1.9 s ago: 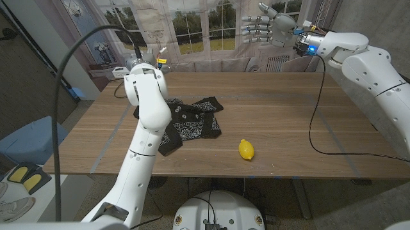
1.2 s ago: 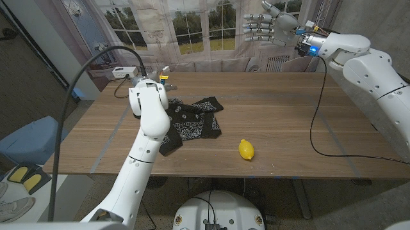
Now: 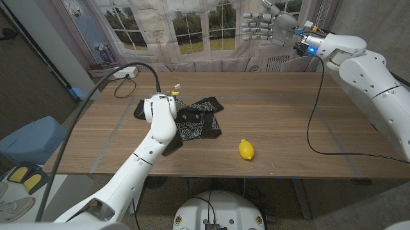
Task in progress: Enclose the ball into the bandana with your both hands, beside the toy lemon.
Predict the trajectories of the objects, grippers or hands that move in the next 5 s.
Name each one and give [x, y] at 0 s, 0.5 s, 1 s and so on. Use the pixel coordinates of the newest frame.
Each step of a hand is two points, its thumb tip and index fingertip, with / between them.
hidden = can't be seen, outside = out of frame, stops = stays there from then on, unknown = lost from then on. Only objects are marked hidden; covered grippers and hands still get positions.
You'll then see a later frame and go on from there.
black paisley bandana: [179, 122] [180, 122] [181, 122] [181, 123] [181, 123] [179, 123] [177, 114] [171, 106] [162, 96] [153, 81] [147, 76]
left robot hand: [184, 108]/[168, 98] [188, 113]/[174, 105] [188, 117]/[177, 107] [186, 116]/[177, 108] [185, 115]/[176, 109] [181, 111]/[172, 105] [177, 96]/[168, 90] [173, 83]/[163, 77] [168, 71]/[158, 65] [163, 58]/[151, 53] [159, 50]/[145, 45]
right robot hand: [262, 0]/[242, 16] [265, 1]/[243, 17] [267, 1]/[245, 17] stops

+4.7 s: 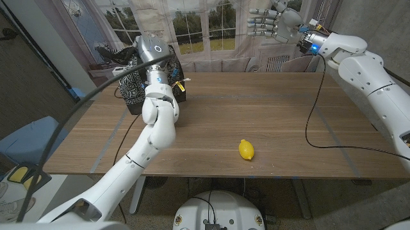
black paisley bandana: [150, 77] [148, 78] [156, 91] [168, 105] [174, 116] [177, 120] [177, 121] [176, 121] [172, 118] stops
left robot hand: [161, 53]/[148, 48] [161, 53]/[147, 48] [170, 70]/[158, 66] [179, 89]/[167, 82] [184, 103]/[174, 96] [190, 113]/[177, 102] [190, 114]/[177, 100] [189, 113]/[174, 96] [186, 107]/[172, 93] [188, 95]/[170, 83] [187, 77]/[169, 66]
right robot hand: [272, 0]/[249, 11] [268, 0]/[246, 11] [265, 0]/[244, 12] stops

